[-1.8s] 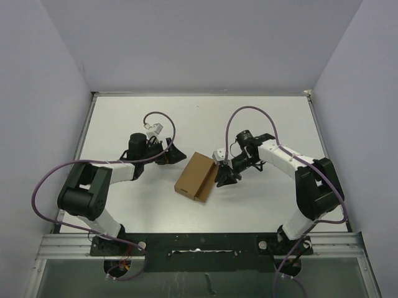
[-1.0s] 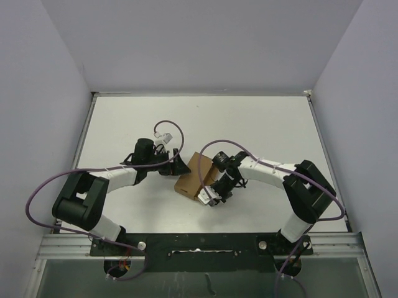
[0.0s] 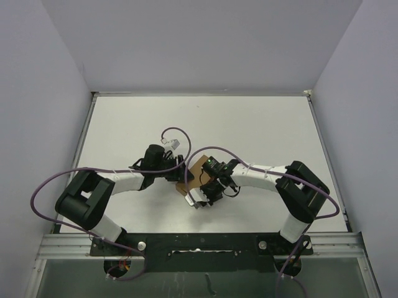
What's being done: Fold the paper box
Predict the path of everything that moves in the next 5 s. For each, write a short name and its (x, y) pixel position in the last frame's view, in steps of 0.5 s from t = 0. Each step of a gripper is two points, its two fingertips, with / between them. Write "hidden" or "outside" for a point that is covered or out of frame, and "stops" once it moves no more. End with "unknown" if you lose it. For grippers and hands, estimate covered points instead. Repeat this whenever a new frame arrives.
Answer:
brown cardboard box: (197, 178) (202, 177) (202, 177) (202, 177) (202, 177) (204, 176) (204, 175) (202, 173) (202, 173) (203, 174) (206, 173)
robot's left gripper: (186, 177)/(193, 177) (186, 177)/(195, 176) (176, 176)/(188, 174) (177, 183)/(188, 182) (181, 186)/(189, 186) (186, 186)/(192, 186) (177, 180)/(191, 178) (184, 152)/(196, 148) (192, 154)/(200, 151) (197, 155)/(202, 153) (196, 155)/(205, 152)
robot's right gripper: (204, 203)/(203, 202) (211, 193)/(210, 191) (211, 199)/(211, 197) (211, 207)/(211, 207) (205, 205)/(206, 205) (204, 201)/(205, 201) (218, 183)/(219, 182) (224, 160)/(226, 157) (221, 165)/(221, 164) (218, 162)/(218, 161) (223, 160)/(223, 157)

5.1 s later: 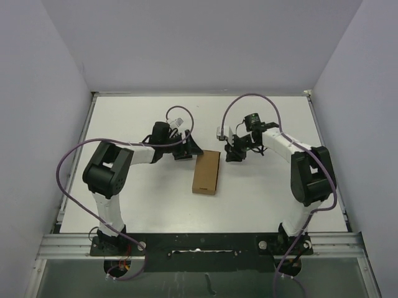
brown cardboard box: (206, 173) (204, 174) (207, 174) (208, 174) (208, 174) (209, 172) (213, 170) (218, 168) (219, 167) (220, 166) (223, 164)
robot's left gripper: (192, 156)/(203, 152) (193, 176)/(200, 175) (196, 179)/(204, 178) (180, 161)/(194, 161) (181, 170)/(195, 168) (185, 172)/(198, 169) (198, 171)/(210, 168) (210, 159)/(220, 157) (204, 159)/(215, 158) (194, 170)/(207, 168) (198, 168)/(205, 166)
robot's right gripper: (226, 161)/(226, 158) (217, 187)/(217, 186) (220, 185)/(220, 184) (228, 158)/(233, 150) (215, 167)/(222, 166) (219, 164)/(221, 164) (223, 166)/(224, 166) (226, 165)/(228, 165) (229, 152)/(235, 151) (225, 162)/(228, 162) (233, 161)/(234, 162)

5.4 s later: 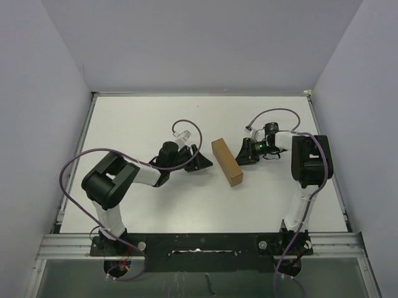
robot's left gripper: (207, 164)/(212, 163) (221, 157)/(225, 157) (224, 159)/(230, 159) (228, 150)/(235, 151) (171, 121)/(186, 121) (144, 99)/(162, 100) (141, 108)/(160, 109) (140, 113)/(158, 114) stops
robot's right gripper: (234, 164)/(236, 164) (229, 166)/(230, 166) (232, 166)/(234, 166) (255, 151)/(259, 150) (271, 128)/(289, 114) (285, 104)/(307, 93) (285, 102)/(307, 96) stops

